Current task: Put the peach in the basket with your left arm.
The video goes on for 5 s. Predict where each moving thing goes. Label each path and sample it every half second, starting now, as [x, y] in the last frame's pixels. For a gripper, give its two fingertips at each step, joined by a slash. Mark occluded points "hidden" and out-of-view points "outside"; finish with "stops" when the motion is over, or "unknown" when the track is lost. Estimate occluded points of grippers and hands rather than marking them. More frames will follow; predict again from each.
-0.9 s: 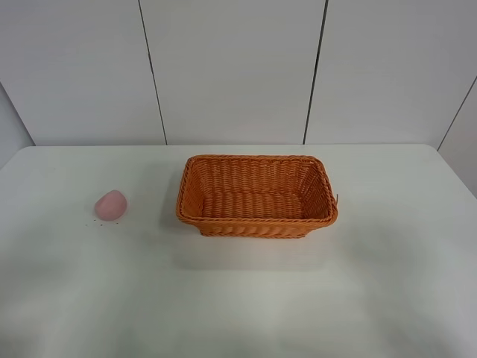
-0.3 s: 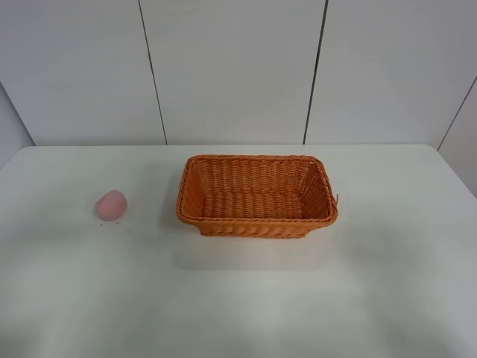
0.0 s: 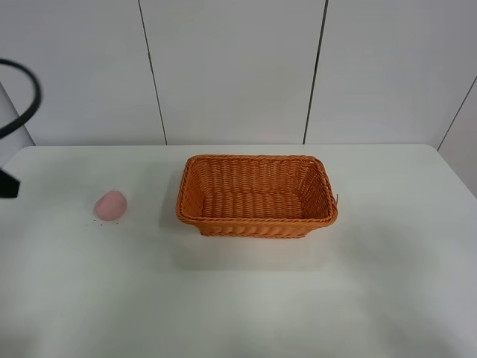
pink peach: [111, 205] [111, 205] [111, 205] [110, 206] [128, 204] [174, 197] [221, 191] [251, 191] [252, 202] [253, 210] [253, 210]
black robot gripper: outside [69, 164]/[107, 162] [89, 195]/[123, 194] [95, 208]/[122, 206] [118, 212]/[140, 210] [167, 205]/[185, 201] [217, 198]/[230, 192] [238, 182]/[254, 176] [209, 150]/[241, 150] [170, 131]/[211, 134] [112, 136]/[154, 134]

